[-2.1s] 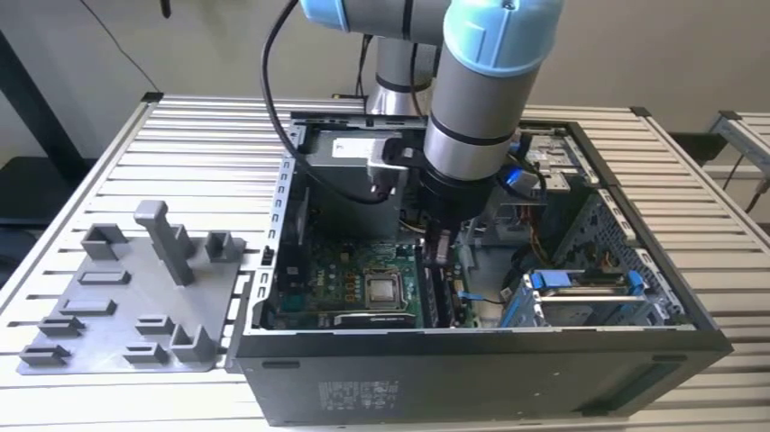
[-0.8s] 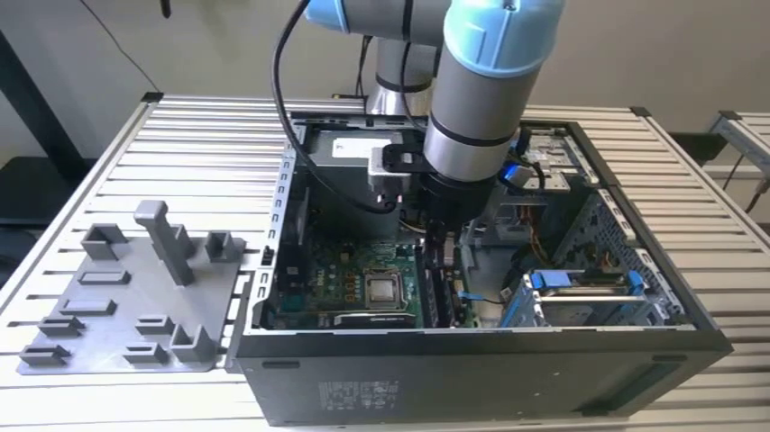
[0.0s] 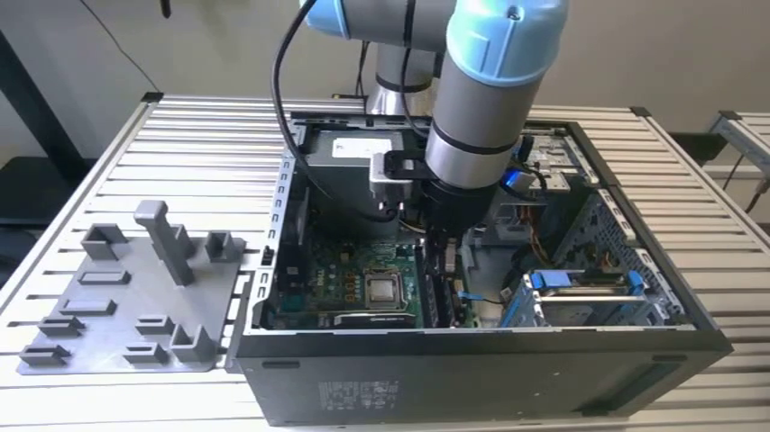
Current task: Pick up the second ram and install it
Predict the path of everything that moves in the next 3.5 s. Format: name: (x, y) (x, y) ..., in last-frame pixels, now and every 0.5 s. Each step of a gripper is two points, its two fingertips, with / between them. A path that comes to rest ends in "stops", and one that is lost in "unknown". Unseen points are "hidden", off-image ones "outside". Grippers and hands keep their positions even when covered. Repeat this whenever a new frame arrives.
gripper: (433, 269)/(433, 269) (432, 272)/(432, 272) (431, 276)/(431, 277) (430, 279)/(431, 279) (432, 271)/(432, 271) (435, 260)/(435, 261) (438, 249)/(438, 249) (439, 244)/(439, 244)

